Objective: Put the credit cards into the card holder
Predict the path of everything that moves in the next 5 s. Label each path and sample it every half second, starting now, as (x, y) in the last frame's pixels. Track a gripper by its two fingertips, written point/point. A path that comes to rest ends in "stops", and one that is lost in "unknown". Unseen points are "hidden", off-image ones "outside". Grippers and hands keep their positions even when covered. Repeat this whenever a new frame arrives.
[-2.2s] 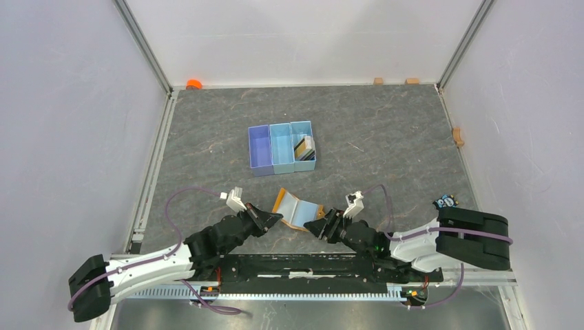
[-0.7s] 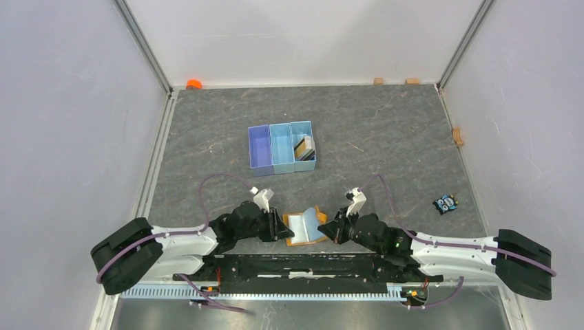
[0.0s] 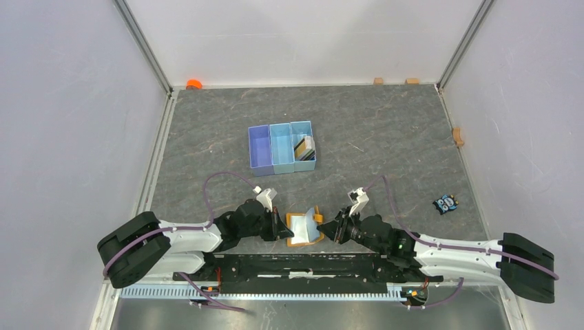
robot's left gripper: (293, 234)/(293, 234) (293, 234)/(293, 234) (295, 234)/(295, 234) (297, 233)/(297, 233) (298, 233)/(298, 233) (296, 233)/(296, 233) (286, 224)/(294, 225) (285, 228)/(297, 228) (286, 223)/(299, 225) (286, 228)/(298, 228) (289, 229)/(289, 229)
robot's right gripper: (318, 226)/(320, 226) (319, 228)/(320, 228) (314, 228)/(314, 228) (313, 229)/(313, 229) (310, 228)/(310, 228) (315, 228)/(315, 228) (319, 228)/(319, 228) (319, 228)/(319, 228) (320, 229)/(320, 229) (318, 229)/(318, 229) (321, 224)/(338, 221)

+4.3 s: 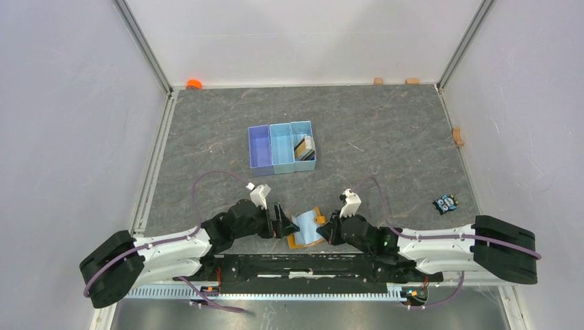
robot's right gripper: (318, 229)/(318, 229) (321, 227)/(327, 226) (316, 189)/(339, 185) (300, 151)/(323, 146) (297, 143)/(318, 138) (301, 142)/(322, 138) (304, 135)/(326, 131) (306, 143)/(328, 138) (309, 146)/(330, 142) (312, 143)/(331, 139) (315, 138)/(330, 135)

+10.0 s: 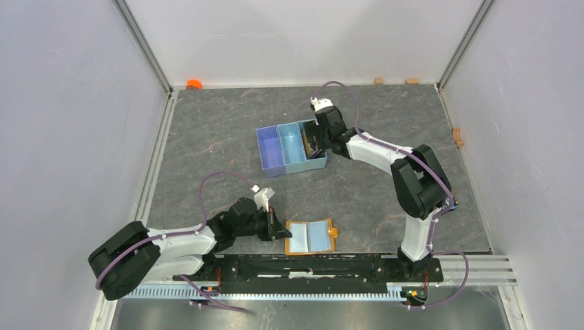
gold credit card with black stripe: (315, 143) (315, 143) (316, 142) (316, 142) (316, 142) (318, 140) (320, 151) (315, 181) (309, 204) (308, 216) (307, 218)
robot's left gripper: (291, 235)/(291, 235) (291, 235)/(291, 235) (291, 235)/(291, 235) (291, 234)/(291, 234) (291, 234)/(291, 234) (287, 234)/(289, 234) (279, 227)/(292, 228) (283, 203)/(296, 212) (297, 209)/(304, 220) (305, 219)/(305, 220) (304, 224)/(304, 224)
robot's right gripper: (313, 142)/(332, 136) (316, 141)/(331, 137) (321, 135)/(331, 133) (322, 135)/(324, 134) (321, 135)/(321, 135) (324, 124)/(324, 124) (328, 138)/(328, 138) (319, 174)/(319, 174) (311, 196)/(311, 196) (309, 202)/(309, 202) (312, 213)/(320, 199)

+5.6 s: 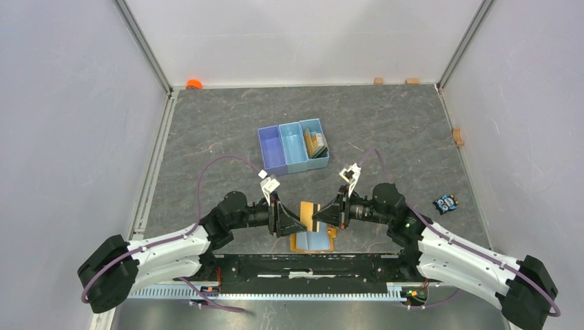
gold credit card with black stripe: (310, 217) (314, 220) (312, 230) (312, 231) (313, 230) (314, 232) (314, 234) (313, 236) (310, 239) (306, 240) (305, 240)
robot's left gripper: (303, 221)/(307, 227) (284, 216)/(297, 221) (284, 227)/(295, 230) (288, 229)/(298, 231) (290, 235)/(290, 235) stops
robot's right gripper: (313, 215)/(313, 215) (321, 228)/(321, 228) (315, 229)/(315, 229) (314, 230)/(314, 230) (315, 227)/(315, 227) (315, 232)/(315, 232) (315, 232)/(315, 232) (316, 236)/(316, 236) (315, 238)/(315, 238) stops

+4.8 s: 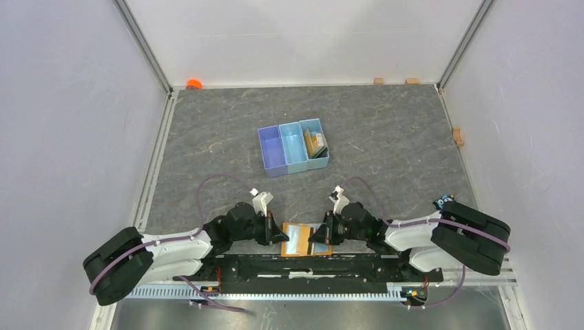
gold credit card with black stripe: (306, 240) (304, 241) (299, 240) stops
robot's right gripper: (310, 239)/(310, 239) (308, 240)/(308, 240) (302, 239)/(303, 239) (302, 236)/(310, 234) (305, 235)/(313, 233) (303, 236)/(309, 234) (296, 241)/(302, 238) (300, 234)/(314, 228) (318, 238)/(327, 235) stops

